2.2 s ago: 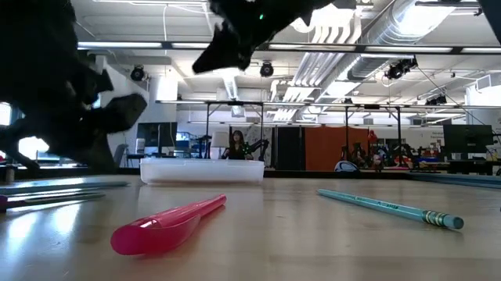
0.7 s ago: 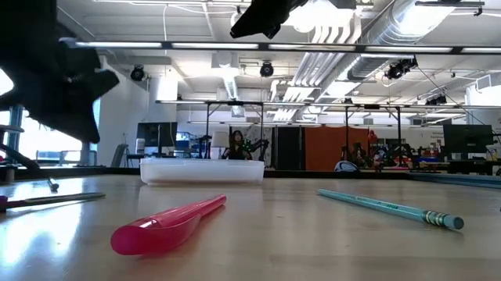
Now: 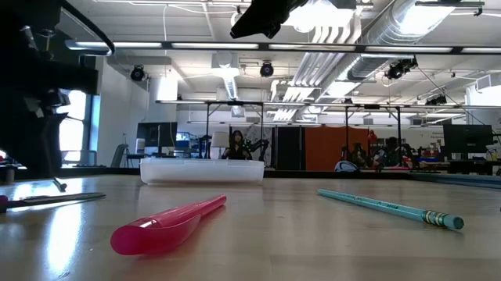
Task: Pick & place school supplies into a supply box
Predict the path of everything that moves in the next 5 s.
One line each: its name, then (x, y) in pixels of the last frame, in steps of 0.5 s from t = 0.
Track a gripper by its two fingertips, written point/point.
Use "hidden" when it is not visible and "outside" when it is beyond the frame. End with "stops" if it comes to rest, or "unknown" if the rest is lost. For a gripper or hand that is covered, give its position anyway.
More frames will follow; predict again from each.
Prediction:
teal pencil: (59, 185) (66, 182) (64, 182) (63, 183) (63, 183) (63, 183) (63, 183) (62, 183) (61, 182) (60, 177) (78, 152)
robot's left gripper: (57, 164)/(45, 173) (68, 194)/(49, 200) (103, 156)/(103, 164) (73, 125)/(79, 129) (88, 153)/(95, 148) (97, 167)/(104, 166) (100, 177)/(108, 178) (101, 187)/(112, 189) (100, 188)/(106, 189) (107, 184)/(109, 184) (137, 142)/(139, 141)

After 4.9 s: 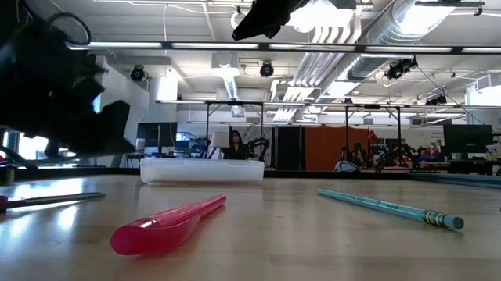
teal pencil: (63, 160) (139, 121) (182, 160) hidden hidden hidden hidden hidden hidden hidden hidden
translucent plastic supply box: (202, 171) (202, 171) (204, 171) (215, 171) stops
robot's left gripper: (130, 151)/(132, 150) (191, 131)/(193, 131) (211, 172)/(214, 173) (246, 161)/(252, 162) (236, 145)/(243, 145) (181, 90)/(183, 89) (168, 96)/(170, 95) (166, 94)/(168, 94) (169, 86)/(171, 86) stops
robot's right gripper: (234, 35)/(234, 36) (234, 35)/(234, 36) (253, 59)/(253, 60) (267, 71)/(267, 71) (273, 69)/(273, 69) (317, 103)/(316, 104) (378, 100)/(377, 101) (420, 140)/(420, 140) (435, 129)/(432, 129) (490, 131)/(466, 135) outside

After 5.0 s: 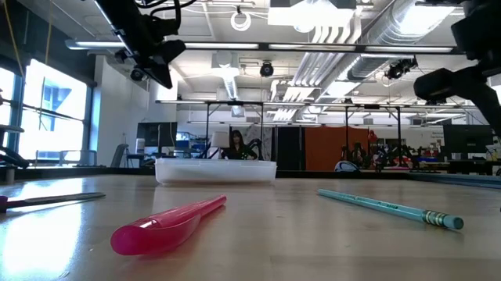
robot's left gripper: (170, 88)/(172, 88) (169, 87)/(171, 88) (169, 87)/(171, 88) (169, 87)/(171, 88) (169, 87)/(171, 88) (169, 87)/(171, 88) (170, 88)/(172, 88) (170, 88)/(172, 88) (169, 86)/(171, 87) (165, 79)/(167, 80) (169, 76)/(172, 77)
robot's right gripper: outside outside outside outside outside outside outside outside (316, 140)/(316, 139) (233, 144)/(233, 143) (233, 164)/(232, 160)

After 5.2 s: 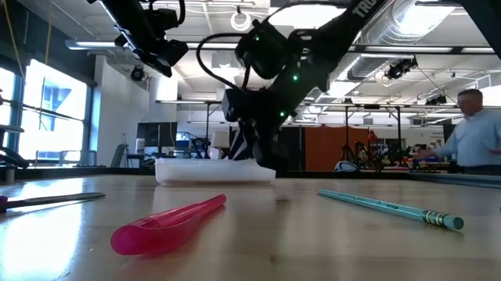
teal pencil: (391, 208) (391, 208) (391, 208) (391, 208) (391, 208) (391, 208) (391, 208) (391, 208) (391, 208) (354, 209) (343, 210)
robot's left gripper: (169, 76)/(171, 77) (169, 76)/(171, 77) (169, 76)/(171, 76) (172, 78)/(175, 79) (175, 80)/(177, 80) (175, 80)/(178, 81) (177, 82)/(179, 82) (178, 82)/(180, 83) (180, 83)/(182, 83) (181, 84)/(183, 84) (185, 88)/(186, 87)
robot's right gripper: (235, 159)/(233, 153) (254, 136)/(248, 129) (365, 137)/(353, 137) (396, 175)/(380, 175) (328, 130)/(324, 129) (345, 134)/(341, 133) (309, 142)/(305, 141) (310, 147)/(301, 145) (351, 171)/(327, 164) (355, 206)/(330, 195) (287, 159)/(271, 146)

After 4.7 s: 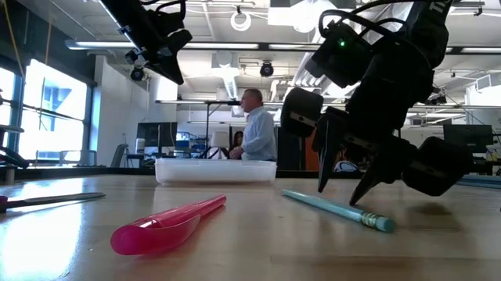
teal pencil: (339, 209) (345, 210) (340, 210) (340, 210) (340, 210) (340, 210) (340, 210) (340, 210) (324, 207) (260, 194) (260, 194)
pink pen: (168, 225) (168, 225) (168, 225) (168, 225) (168, 225) (168, 225) (168, 225) (168, 225) (171, 225) (187, 227) (204, 222)
black marker pen: hidden hidden hidden hidden hidden (478, 219) (478, 222) (475, 228) (434, 218) (279, 136) (210, 113)
robot's left gripper: (181, 84)/(183, 84) (184, 84)/(184, 82) (178, 90)/(178, 88) (184, 96)/(183, 94) (184, 96)/(184, 94) (184, 96)/(184, 94) (183, 96)/(183, 94) (183, 97)/(182, 95) (183, 97)/(182, 95) (181, 74)/(181, 73) (176, 54)/(177, 53)
robot's right gripper: (352, 208)/(327, 196) (296, 122)/(280, 111) (473, 135)/(445, 131) outside outside (454, 219)/(422, 211) (484, 234)/(445, 225) outside/(474, 275) (405, 234)/(402, 234) (281, 124)/(280, 123) (208, 134)/(208, 133)

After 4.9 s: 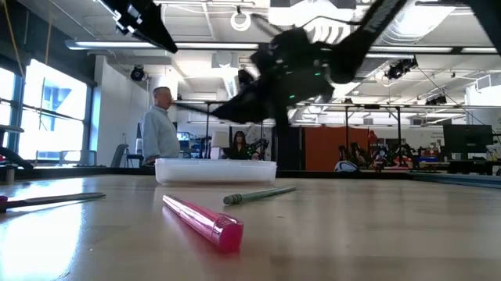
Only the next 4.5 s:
robot's left gripper: (176, 53)/(178, 52) (176, 56)/(178, 55) (167, 64)/(169, 63) (152, 75)/(153, 74) (153, 74)/(154, 74) (156, 72)/(157, 72) stops
robot's right gripper: (217, 115)/(217, 114) (212, 164)/(212, 163) (209, 150)/(206, 145) (238, 10)/(221, 16) (272, 132)/(248, 133) (256, 160)/(239, 153) (267, 177)/(247, 169) (268, 207)/(248, 200) (280, 222)/(261, 219) (255, 208)/(253, 207)

